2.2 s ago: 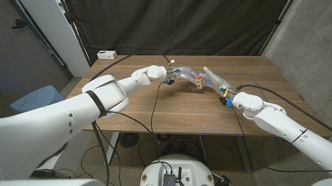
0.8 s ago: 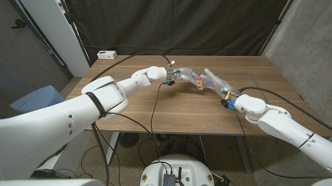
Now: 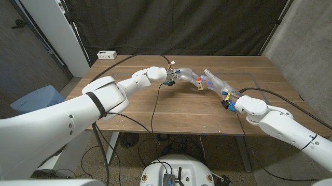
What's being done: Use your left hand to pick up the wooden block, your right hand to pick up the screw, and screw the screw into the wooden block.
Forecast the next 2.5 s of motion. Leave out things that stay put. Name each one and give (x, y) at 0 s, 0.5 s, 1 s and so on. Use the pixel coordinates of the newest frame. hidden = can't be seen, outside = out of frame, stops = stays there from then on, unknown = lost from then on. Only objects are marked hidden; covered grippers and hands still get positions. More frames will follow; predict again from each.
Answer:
robot's right hand: (201, 74) (200, 74) (200, 75) (201, 74) (204, 72) (207, 69)

